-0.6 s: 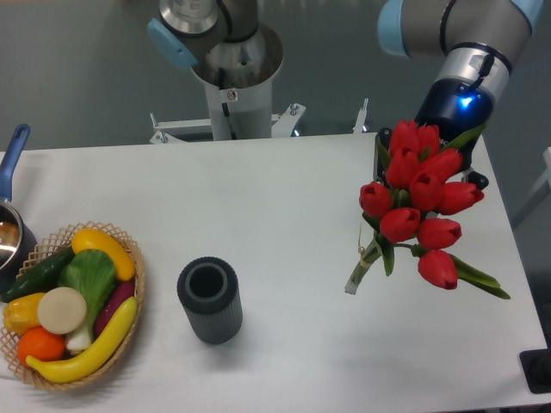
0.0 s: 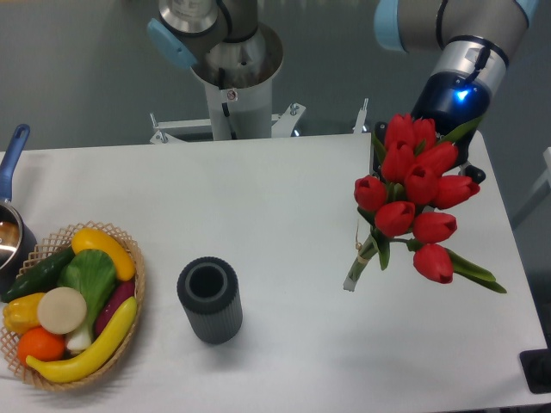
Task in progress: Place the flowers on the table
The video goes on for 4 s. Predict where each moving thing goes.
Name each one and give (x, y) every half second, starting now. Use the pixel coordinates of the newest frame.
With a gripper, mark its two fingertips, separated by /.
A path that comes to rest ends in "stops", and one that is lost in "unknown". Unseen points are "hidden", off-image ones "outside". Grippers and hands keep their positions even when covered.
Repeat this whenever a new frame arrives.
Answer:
red tulip bouquet: (412, 203) (397, 228) (381, 253) (365, 278) (350, 285) (334, 293) (317, 288) (307, 277) (307, 277)
gripper: (406, 229)/(376, 213) (414, 237)/(383, 225) (391, 273)/(363, 264) (393, 274)/(368, 265) (378, 282)/(358, 271) (361, 294)/(343, 283) (348, 294)/(324, 278) (363, 288)/(323, 262) (418, 263)/(369, 235)

